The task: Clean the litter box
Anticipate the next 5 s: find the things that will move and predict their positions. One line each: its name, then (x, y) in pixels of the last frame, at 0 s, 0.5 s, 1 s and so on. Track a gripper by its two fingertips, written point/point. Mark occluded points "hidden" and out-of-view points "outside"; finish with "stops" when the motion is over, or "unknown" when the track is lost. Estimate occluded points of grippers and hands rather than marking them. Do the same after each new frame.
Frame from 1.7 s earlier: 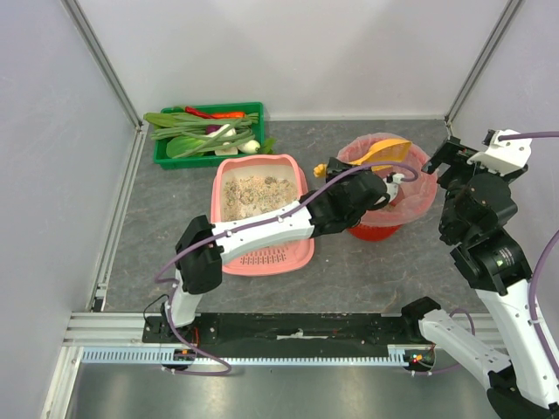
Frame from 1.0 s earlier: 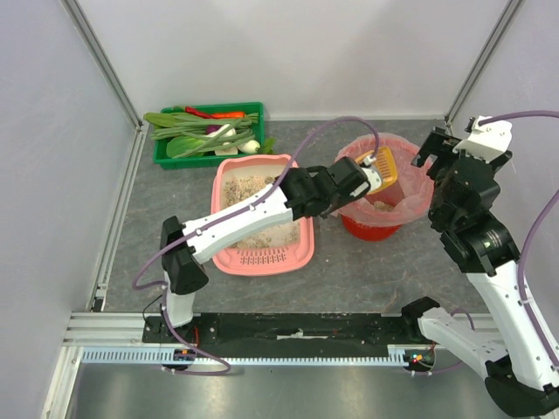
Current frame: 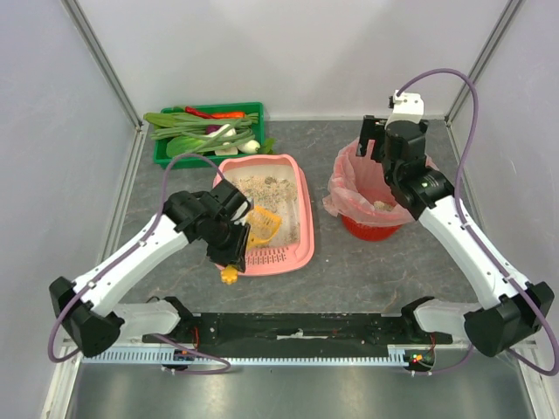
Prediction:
yellow slotted litter scoop: (256, 234) (256, 224) (255, 213) (255, 208) (253, 214) (253, 213) (252, 216) (252, 210) (250, 209) (247, 209) (245, 209)
robot's left gripper: (235, 268)/(244, 269) (243, 250)/(252, 248) (247, 223)/(254, 219) (247, 228)/(255, 225) (247, 233)/(255, 229) (247, 232)/(255, 228) (246, 236)/(253, 232) (246, 229)/(254, 225) (241, 231)/(249, 229) (239, 228)/(247, 226) (236, 229)/(244, 227)
robot's right gripper: (366, 135)/(400, 138) (378, 135)/(414, 140) (390, 140)/(426, 147) (387, 140)/(423, 145) (385, 140)/(421, 144) (384, 139)/(420, 143) (381, 136)/(416, 140) stops

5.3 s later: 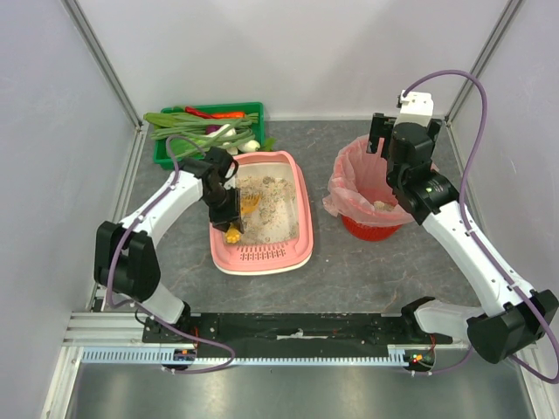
yellow slotted litter scoop: (245, 209) (249, 210) (253, 210) (254, 210) (255, 210) (253, 209) (251, 207) (254, 207) (253, 208) (255, 208) (258, 180)
red bin with pink bag liner: (383, 185) (383, 185) (383, 185) (383, 185) (383, 185) (383, 185) (383, 185) (381, 185) (365, 182) (357, 180) (356, 181)
robot's left gripper: (234, 233)/(242, 232) (232, 232)/(240, 233) (234, 241)/(242, 243) (234, 244)/(242, 246) (235, 243)/(243, 244) (239, 246)/(246, 247) (237, 241)/(245, 241) (239, 240)/(247, 241) (238, 242)/(246, 243) (238, 248)/(246, 249) (237, 218)/(245, 219)
robot's right gripper: (381, 131)/(417, 135) (378, 128)/(414, 131) (377, 124)/(413, 128) (373, 125)/(410, 128) (366, 126)/(402, 128) (346, 149)/(377, 147) (333, 165)/(360, 162) (327, 180)/(341, 178) (314, 175)/(323, 174) (304, 175)/(325, 169) (328, 143)/(362, 139)

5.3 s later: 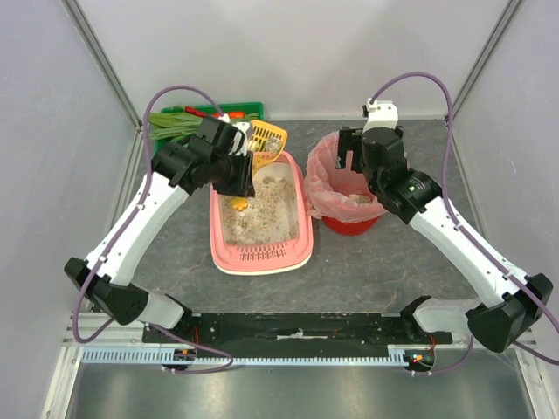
yellow slotted litter scoop: (261, 155) (299, 147) (324, 147) (338, 145) (345, 147) (350, 142) (351, 141) (349, 162) (277, 184) (265, 193) (259, 200)
robot's left gripper: (245, 193)/(254, 194) (281, 180)/(290, 182) (292, 179)/(301, 184) (302, 169)/(309, 176) (306, 161)/(309, 168) (306, 150)/(308, 157) (307, 148)/(309, 155) (305, 179)/(310, 187) (249, 223)/(258, 227) (241, 250)/(250, 251) (251, 226)/(259, 222)
robot's right gripper: (342, 147)/(376, 147) (374, 138)/(410, 144) (387, 139)/(425, 147) (396, 144)/(434, 153) (418, 151)/(457, 163) (426, 156)/(466, 170) (426, 156)/(466, 170) (414, 155)/(453, 166) (398, 152)/(437, 160) (381, 151)/(418, 157) (377, 153)/(413, 157)

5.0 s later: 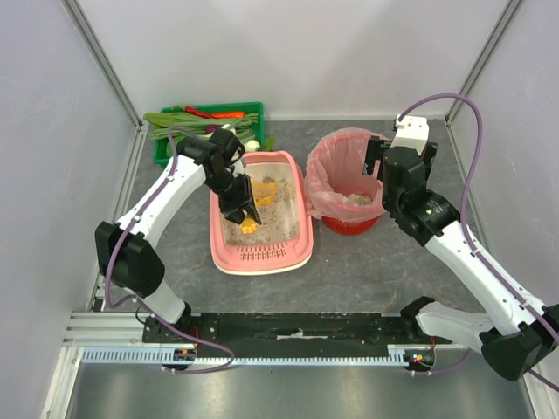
yellow slotted litter scoop: (259, 200) (253, 199) (249, 206) (247, 213) (246, 210) (246, 208) (244, 208) (244, 211) (245, 214) (246, 217) (251, 205)
robot's left gripper: (251, 226)/(259, 223) (248, 218)/(256, 213) (249, 228)/(256, 222) (249, 233)/(256, 227) (252, 226)/(259, 220) (251, 224)/(257, 218) (248, 221)/(255, 216) (243, 221)/(251, 216) (243, 219)/(251, 216) (237, 237)/(245, 235) (237, 237)/(245, 237)
robot's right gripper: (377, 153)/(413, 157) (378, 153)/(415, 156) (376, 150)/(414, 153) (377, 149)/(414, 152) (374, 149)/(412, 151) (373, 149)/(410, 150) (373, 149)/(411, 150) (373, 149)/(410, 149) (371, 148)/(408, 148) (369, 142)/(406, 142) (360, 130)/(397, 129)

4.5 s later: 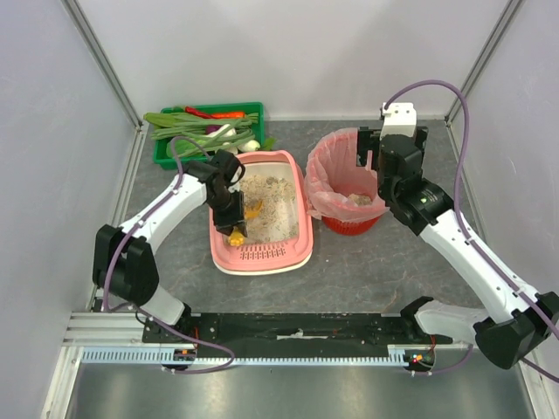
yellow slotted litter scoop: (246, 217) (251, 205) (255, 206) (253, 204) (255, 205) (255, 205) (256, 204) (267, 192) (277, 173) (287, 154) (309, 146)
robot's left gripper: (237, 237)/(245, 235) (237, 237)/(245, 237) (239, 238)/(246, 240) (237, 239)/(245, 240) (241, 240)/(248, 241) (239, 240)/(247, 242) (242, 239)/(250, 240) (241, 240)/(248, 241) (239, 221)/(247, 222) (261, 194)/(270, 196) (296, 175)/(305, 179)
robot's right gripper: (368, 142)/(406, 142) (360, 130)/(397, 128) (354, 122)/(391, 120) (351, 123)/(387, 119) (348, 124)/(384, 120) (346, 124)/(382, 120) (345, 124)/(382, 120) (344, 125)/(381, 120) (344, 125)/(381, 120) (364, 114)/(404, 113) (380, 121)/(421, 123)

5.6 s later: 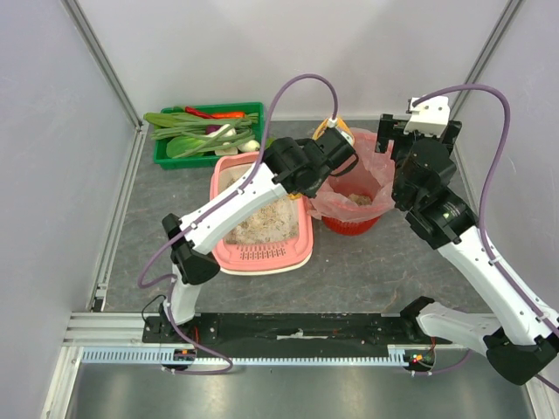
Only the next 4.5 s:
yellow slotted litter scoop: (325, 148) (331, 146) (356, 135) (344, 147) (316, 161) (288, 175) (261, 181) (264, 192) (266, 196) (266, 196)
robot's left gripper: (299, 180)/(306, 185) (295, 167)/(300, 174) (312, 151)/(315, 158) (301, 158)/(303, 165) (297, 175)/(304, 183) (254, 209)/(262, 214) (243, 217)/(252, 218) (251, 223)/(259, 223) stops
robot's right gripper: (392, 122)/(434, 127) (399, 124)/(442, 129) (408, 128)/(451, 136) (413, 131)/(456, 140) (409, 132)/(452, 139) (396, 129)/(438, 134) (386, 119)/(428, 122) (377, 116)/(419, 116) (371, 112)/(412, 112) (370, 112)/(410, 111)

